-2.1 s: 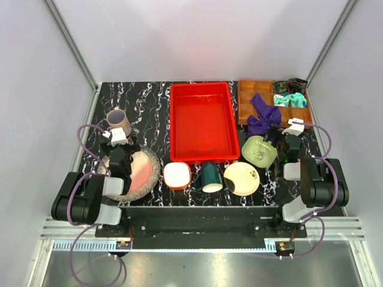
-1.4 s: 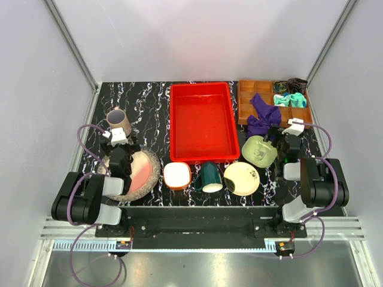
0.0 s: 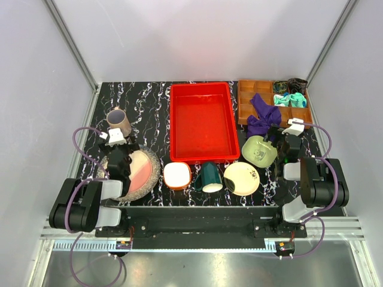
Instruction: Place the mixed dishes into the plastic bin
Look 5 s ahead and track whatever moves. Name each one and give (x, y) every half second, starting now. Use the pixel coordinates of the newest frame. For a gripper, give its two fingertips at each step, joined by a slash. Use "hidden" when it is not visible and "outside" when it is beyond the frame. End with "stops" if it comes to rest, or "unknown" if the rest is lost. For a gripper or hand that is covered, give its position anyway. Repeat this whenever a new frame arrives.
robot's right gripper: (269, 129)/(287, 133) (269, 129)/(287, 133) (269, 129)/(287, 133) (269, 129)/(287, 133) (269, 129)/(287, 133) (269, 129)/(287, 133) (269, 129)/(287, 133) (269, 129)/(287, 133) (279, 114)/(298, 122) (196, 121)/(215, 118) (149, 180)/(166, 168)

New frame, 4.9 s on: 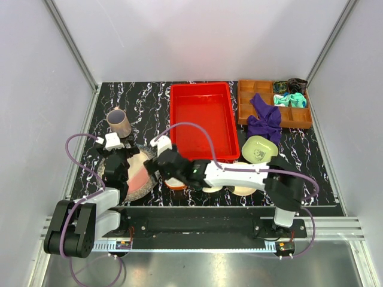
robot's left gripper: (111, 142)/(131, 137) (111, 142)/(131, 137) (111, 142)/(131, 137) (111, 141)/(131, 137) (111, 141)/(131, 137) (109, 141)/(129, 136) (105, 141)/(125, 134) (104, 142)/(124, 135) stops
robot's right gripper: (150, 173)/(167, 162) (149, 185)/(166, 173) (153, 186)/(169, 174) (152, 173)/(166, 165) (148, 179)/(162, 171) (145, 180)/(159, 171) (145, 141)/(156, 134) (152, 152)/(159, 147) (152, 152)/(158, 148) (151, 160)/(156, 156) (149, 165)/(155, 159)

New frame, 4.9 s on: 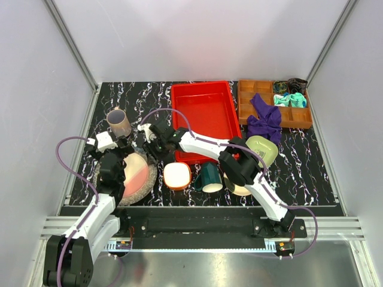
pink and cream plate: (127, 175) (127, 174) (127, 174) (127, 175) (128, 175) (128, 177) (131, 175) (137, 168) (141, 160) (144, 153) (147, 146)
robot's left gripper: (104, 145)/(123, 137) (102, 146)/(121, 138) (93, 149)/(111, 138) (91, 151)/(108, 139) (90, 150)/(108, 137) (90, 149)/(108, 137) (91, 149)/(108, 137) (92, 149)/(110, 137) (94, 149)/(112, 137) (100, 149)/(118, 138) (107, 147)/(124, 138)
robot's right gripper: (149, 164)/(154, 160) (146, 162)/(152, 155) (145, 164)/(151, 158) (145, 171)/(151, 166) (144, 170)/(148, 166) (146, 166)/(146, 166) (150, 156)/(150, 156) (153, 151)/(153, 151) (160, 141)/(160, 141) (163, 136)/(163, 136) (163, 129)/(163, 129)

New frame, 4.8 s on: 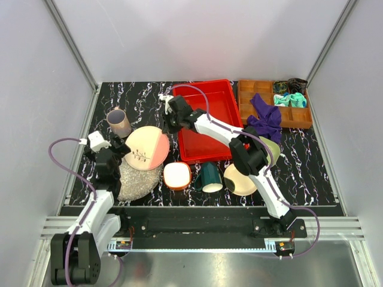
pink and cream plate: (147, 148) (148, 143) (148, 140) (148, 139) stops
robot's left gripper: (103, 150)/(121, 140) (109, 146)/(126, 138) (109, 144)/(127, 135) (109, 144)/(127, 135) (109, 144)/(127, 135) (109, 144)/(127, 135) (109, 144)/(127, 135) (109, 144)/(127, 135) (115, 144)/(131, 135) (125, 149)/(138, 138) (129, 153)/(140, 141)
robot's right gripper: (164, 132)/(164, 132) (164, 128)/(164, 128) (166, 123)/(166, 123) (165, 122)/(165, 122) (164, 122)/(164, 122) (164, 122)/(164, 122) (163, 122)/(164, 121) (162, 122)/(164, 121) (165, 124)/(173, 121) (171, 108)/(180, 105) (176, 115)/(185, 112)

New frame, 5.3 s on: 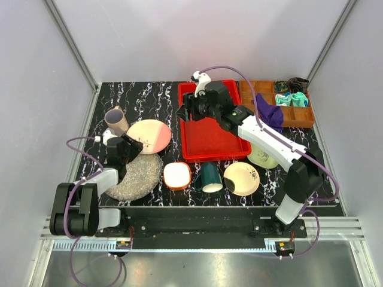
pink and cream plate: (149, 136) (151, 134) (154, 132) (155, 132) stops
robot's left gripper: (134, 151)/(141, 143) (137, 149)/(139, 146) (139, 145)/(139, 145) (140, 143)/(140, 143) (135, 144)/(143, 136) (133, 145)/(145, 133) (140, 147)/(149, 137) (142, 145)/(148, 138) (143, 144)/(148, 140) (143, 144)/(148, 139) (137, 143)/(144, 136)
robot's right gripper: (177, 114)/(187, 110) (178, 116)/(188, 112) (178, 118)/(189, 114) (179, 119)/(190, 116) (179, 120)/(190, 116) (178, 121)/(189, 117) (179, 123)/(190, 119) (179, 124)/(190, 120) (179, 124)/(190, 120) (179, 124)/(190, 120) (177, 127)/(188, 123)

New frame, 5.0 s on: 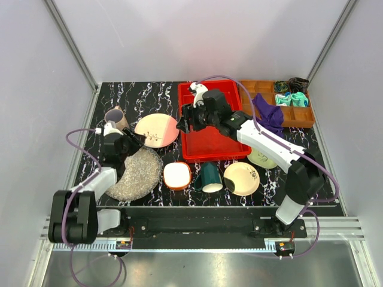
robot's left gripper: (137, 143)/(144, 136) (124, 144)/(135, 136) (116, 149)/(127, 140) (108, 155)/(118, 145) (110, 163)/(120, 153) (112, 165)/(122, 154) (113, 164)/(123, 153) (114, 163)/(124, 153) (114, 162)/(124, 151) stops
robot's right gripper: (177, 127)/(188, 123) (160, 153)/(170, 145) (153, 169)/(161, 160) (150, 167)/(159, 156) (151, 162)/(161, 152) (155, 148)/(162, 139) (160, 153)/(165, 143) (160, 152)/(164, 142) (161, 154)/(165, 144) (162, 153)/(165, 143) (161, 150)/(165, 140)

